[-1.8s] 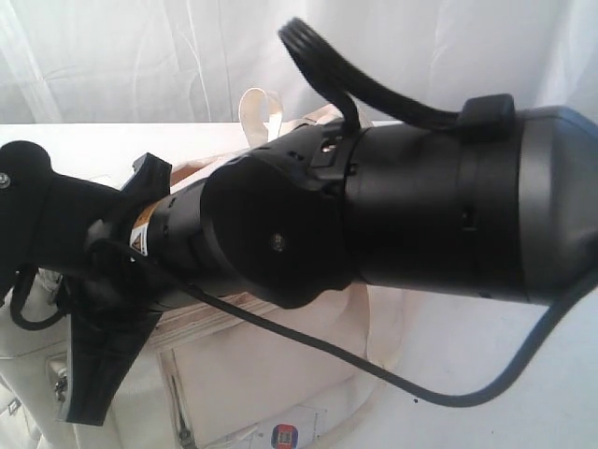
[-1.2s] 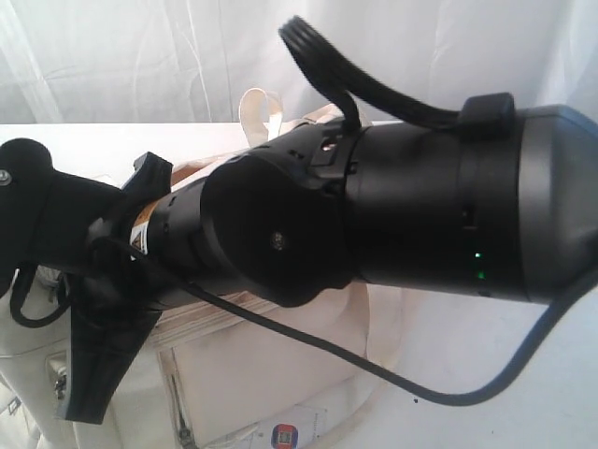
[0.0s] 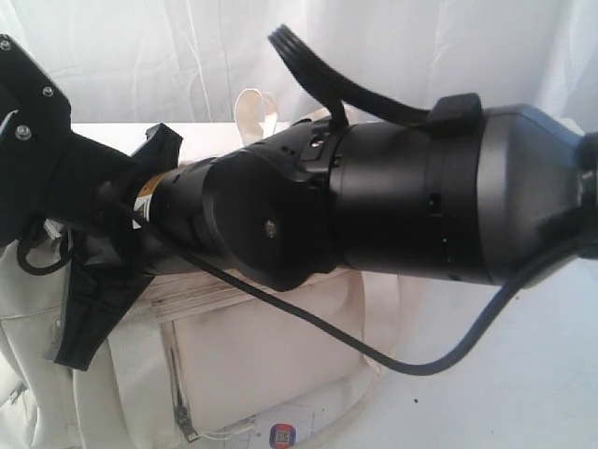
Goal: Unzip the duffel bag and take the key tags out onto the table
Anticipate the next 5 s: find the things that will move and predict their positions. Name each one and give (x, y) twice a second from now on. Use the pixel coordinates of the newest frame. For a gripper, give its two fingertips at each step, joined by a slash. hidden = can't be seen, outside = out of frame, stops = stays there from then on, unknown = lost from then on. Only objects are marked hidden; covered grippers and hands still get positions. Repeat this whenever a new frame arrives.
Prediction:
robot's left gripper: outside/(4, 174) outside/(6, 162) outside outside/(7, 313) (37, 254)/(53, 327) (42, 262)/(51, 300) (49, 257)/(51, 264) (51, 214)/(54, 221) (54, 177)/(57, 184) (3, 210)/(5, 217) outside
robot's right gripper: (56, 261)/(58, 258) (67, 279)/(68, 275) (88, 336)/(89, 332) (87, 335)/(89, 331) (88, 336)/(90, 333) (88, 336)/(89, 332) (87, 335)/(89, 332) (87, 334)/(89, 331) (88, 336)/(89, 332) (90, 339)/(91, 335) (93, 344)/(95, 341)

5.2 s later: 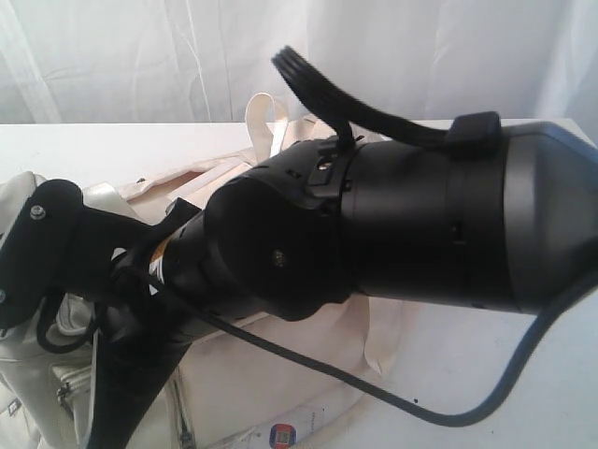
robot's left gripper: outside outside outside outside (30, 151)/(32, 153) (81, 209)/(81, 223) (88, 236)/(83, 285) (88, 226)/(85, 282) (89, 251)/(86, 294) (87, 253)/(86, 273) (79, 218)/(82, 237)

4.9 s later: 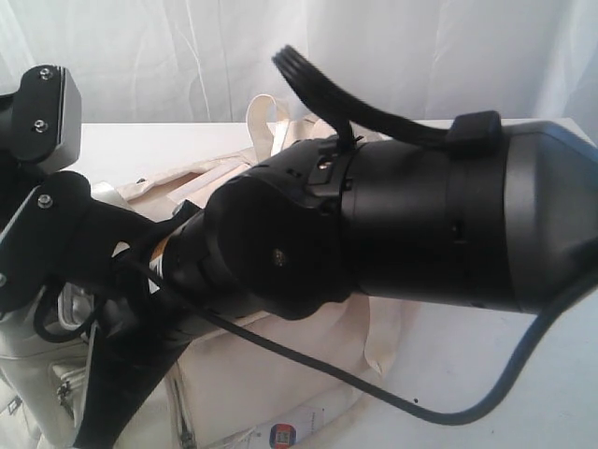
robot's left gripper: (83, 224)/(85, 243) (81, 195)/(87, 212) (81, 186)/(88, 202) (62, 156)/(74, 169) (55, 146)/(67, 158) outside/(40, 106) outside (85, 168)/(95, 200) (108, 246)/(123, 315) (151, 274)/(162, 338) (151, 201)/(152, 208)
robot's right gripper: (96, 349)/(98, 345) (92, 332)/(93, 329) (92, 325)/(94, 322) (85, 302)/(86, 299) (86, 301)/(88, 298) (105, 354)/(106, 350) (85, 388)/(121, 318) (218, 270)/(265, 199) (273, 271)/(318, 206) (290, 281)/(324, 226) (302, 285)/(335, 229)

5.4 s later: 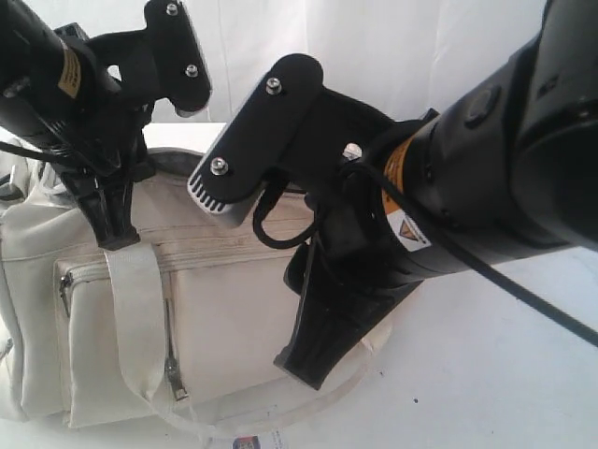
cream duffel bag: (206, 264) (206, 269) (206, 275) (206, 276) (206, 266) (204, 247) (204, 255) (205, 270) stops
robot's left gripper: (145, 162)/(148, 168) (180, 217)/(188, 246) (194, 229)/(196, 237) (216, 204)/(224, 226) (164, 117)/(167, 125) (101, 43)/(105, 49) outside outside/(101, 42) outside/(62, 11) outside outside
robot's right gripper: (302, 284)/(335, 229) (302, 284)/(335, 229) (302, 284)/(335, 229) (302, 284)/(335, 229) (302, 284)/(334, 228) (297, 283)/(334, 231) (289, 281)/(330, 232) (288, 281)/(331, 234) (288, 281)/(331, 234) (276, 274)/(321, 229) (344, 56)/(348, 54)

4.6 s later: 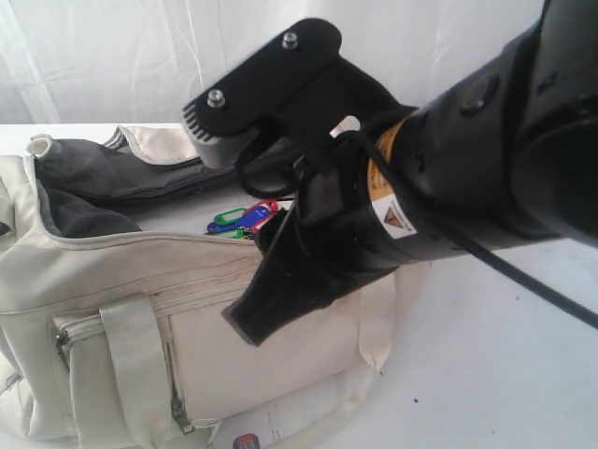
ring of coloured key tags: (260, 223) (260, 223) (256, 223) (240, 222) (240, 213) (256, 190) (279, 129) (437, 103) (457, 213) (476, 324) (483, 348)
robot's right gripper: (272, 262)/(317, 219) (334, 62)/(334, 62) (258, 210)/(299, 181) (260, 237)/(271, 233) (252, 176)/(255, 175) (248, 133)/(251, 132) (269, 62)/(273, 61) (427, 17)/(431, 14) (510, 170)/(515, 169) (472, 293)/(476, 292) (444, 316)/(450, 315)

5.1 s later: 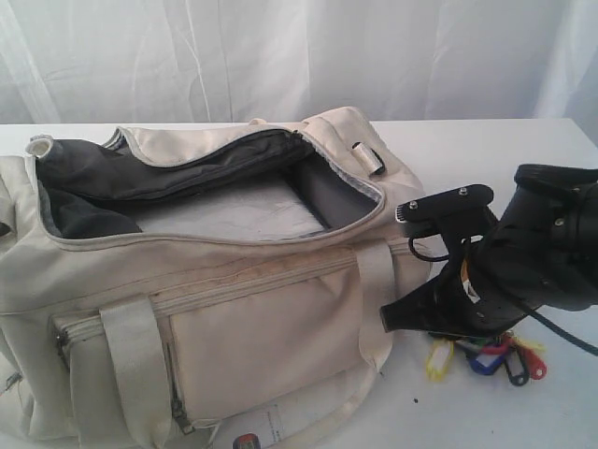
robot's right gripper: (438, 322)/(458, 318) (427, 270)/(495, 260) (538, 182)/(538, 182) (550, 176)/(550, 176) stops

